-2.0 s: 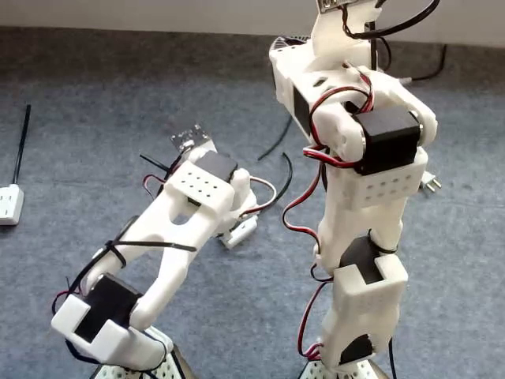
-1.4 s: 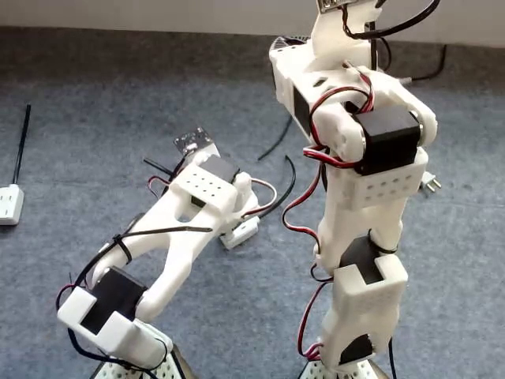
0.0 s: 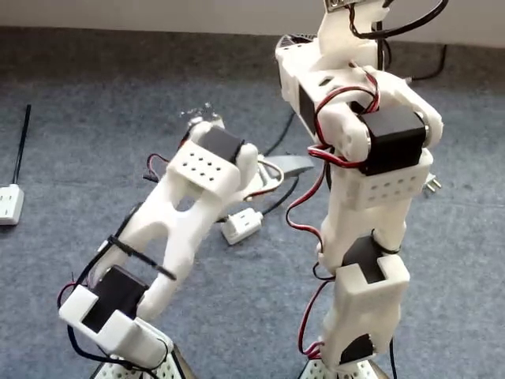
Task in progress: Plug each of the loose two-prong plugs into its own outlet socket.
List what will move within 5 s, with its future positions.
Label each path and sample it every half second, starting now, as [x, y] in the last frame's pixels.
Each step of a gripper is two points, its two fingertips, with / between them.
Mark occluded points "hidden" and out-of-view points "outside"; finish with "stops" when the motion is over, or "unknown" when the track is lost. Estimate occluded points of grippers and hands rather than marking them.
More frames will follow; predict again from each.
white socket with plug inserted: [241, 225] [241, 225] [241, 225] [240, 226] [240, 225] hidden hidden hidden hidden hidden [407, 111]
left gripper: [227, 219]/[313, 164] [96, 165]/[176, 66] [89, 177]/[166, 91] [99, 188]/[175, 113] [99, 188]/[175, 113] [99, 188]/[175, 113] [107, 190]/[183, 118] [118, 193]/[195, 126] [127, 196]/[205, 134] [130, 196]/[208, 135] [135, 196]/[214, 137]
right gripper: [286, 36]/[310, 36] [337, 82]/[359, 80] [304, 153]/[318, 139] [261, 219]/[262, 189] [247, 240]/[240, 209] [251, 238]/[243, 213] [300, 185]/[300, 163] [340, 135]/[349, 116] [355, 110]/[370, 96] [379, 103]/[399, 93] [405, 117]/[429, 104]

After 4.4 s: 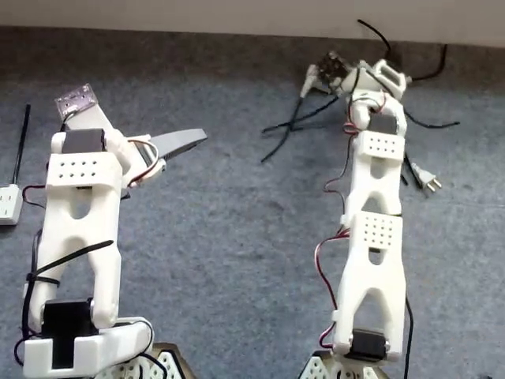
white socket with plug inserted: hidden [407, 111] hidden hidden hidden [419, 84] stops
white two-prong plug with black cord: [423, 177] [423, 177] [423, 177] [423, 177] [423, 177] [423, 177] [423, 177] [423, 177] [423, 177] [426, 175] [431, 171]
left gripper: [129, 197]/[207, 135] [134, 196]/[213, 137] [139, 197]/[219, 140] [139, 197]/[219, 140] [141, 197]/[221, 141] [144, 198]/[223, 144] [144, 204]/[223, 152] [146, 212]/[226, 164] [147, 217]/[228, 172] stops
right gripper: [372, 99]/[392, 89] [403, 118]/[425, 106] [412, 114]/[446, 97] [409, 102]/[465, 70] [410, 94]/[479, 47] [423, 133]/[468, 108] [419, 166]/[446, 162] [409, 176]/[436, 172] [410, 180]/[437, 176] [418, 178]/[441, 175] [424, 177]/[441, 173]

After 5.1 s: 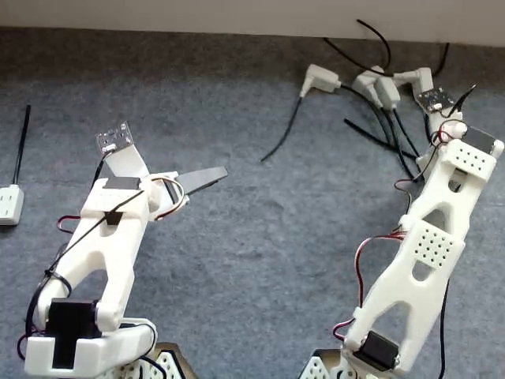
white two-prong plug with black cord: [431, 171] [431, 172] [439, 177] [425, 168] [395, 153] [392, 162] [392, 163] [386, 162] [358, 156] [330, 151] [321, 148]
white socket with plug inserted: [319, 80] [319, 80] [319, 80] [319, 79] [315, 77] [315, 77] [315, 77] [314, 77] [312, 76] [309, 75] [308, 74]
white socket with plug inserted: [368, 84] [368, 84] [368, 84] [365, 81] [355, 70] [356, 70] [356, 70] [356, 70] [354, 67] [353, 64] [353, 62]
white socket with plug inserted: [389, 92] [390, 92] [393, 97] [389, 90] [381, 79] stops
right gripper: [425, 177]/[441, 172] [426, 177]/[441, 171] [433, 182]/[447, 175] [418, 172]/[433, 165] [384, 156]/[405, 151] [388, 167]/[410, 163] [401, 167]/[421, 164] [391, 166]/[412, 163] [357, 161]/[378, 157] [322, 156]/[345, 151] [317, 151]/[341, 146]

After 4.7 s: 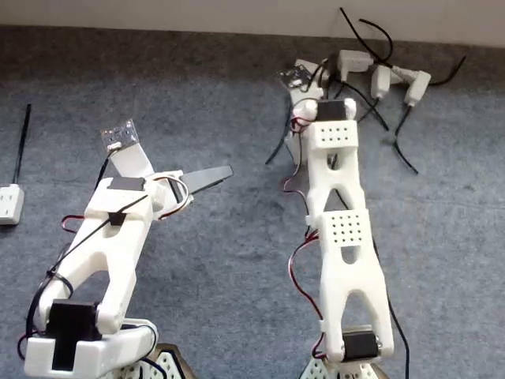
white two-prong plug with black cord: [319, 148] [323, 148] [328, 148] [332, 148] [327, 147] [327, 145] hidden [428, 119] [359, 88] [213, 105] [166, 185]
left gripper: [150, 217]/[233, 171] [152, 217]/[235, 171] [153, 217]/[236, 171] [155, 216]/[238, 171] [155, 216]/[238, 171] [155, 216]/[238, 171] [155, 216]/[238, 171] [155, 216]/[238, 171] [136, 219]/[213, 167] [62, 229]/[113, 155] outside
right gripper: [309, 154]/[332, 148] [323, 149]/[347, 145] [337, 145]/[361, 141] [352, 140]/[376, 137] [324, 150]/[348, 147] [321, 152]/[339, 148] [376, 146]/[391, 143] [421, 121]/[436, 117] [353, 91]/[368, 86] [211, 92]/[229, 83] [183, 88]/[215, 78]

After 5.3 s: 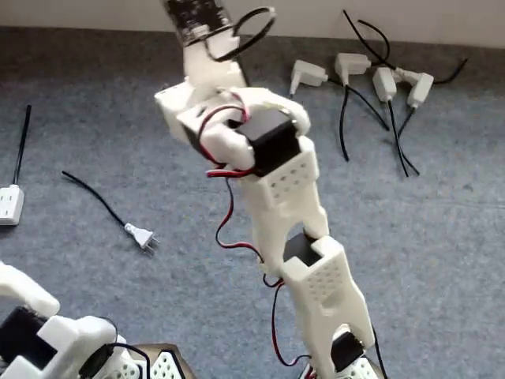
white outlet socket with black cord: [9, 203] [9, 203] [9, 203] [9, 203] [32, 192] [153, 184] [226, 218] [235, 236] stops
left gripper: outside outside [0, 219]/[28, 205] [0, 204]/[22, 203] [21, 187]/[45, 191] [144, 177]/[168, 187] [214, 211]/[238, 223] [221, 217]/[249, 231] [201, 188]/[238, 202] [144, 214]/[182, 215] [140, 235]/[173, 221]
right gripper: [166, 85]/[207, 74] [190, 70]/[232, 62] [205, 60]/[249, 54] [208, 55]/[253, 50] [235, 37]/[284, 30] [284, 18]/[337, 11] [324, 31]/[382, 27] [304, 40]/[364, 33] [297, 42]/[357, 34] [283, 49]/[341, 38] [330, 38]/[390, 28]

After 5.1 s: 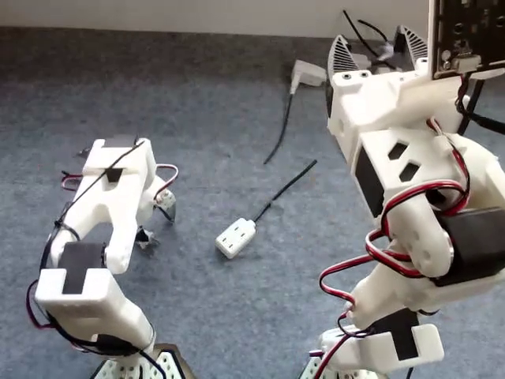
white two-prong plug with black cord: [137, 234] [137, 234] [139, 232] [101, 220] [63, 208] [33, 203] [29, 221] [27, 232] [26, 232] [21, 233] [21, 233]
left gripper: [140, 239]/[171, 223] [135, 243]/[169, 216] [124, 244]/[145, 219] [87, 231]/[107, 217] [51, 217]/[69, 215] [21, 210]/[38, 217] [17, 225]/[33, 231] [14, 234]/[31, 240] [13, 234]/[33, 240] [10, 237]/[28, 245] [11, 234]/[31, 238]
right gripper: [339, 36]/[399, 26] [339, 36]/[398, 26] [339, 36]/[398, 26] [338, 36]/[398, 26] [338, 36]/[398, 26] [334, 36]/[394, 26] [318, 40]/[378, 27] [303, 43]/[363, 28] [294, 47]/[353, 29] stops

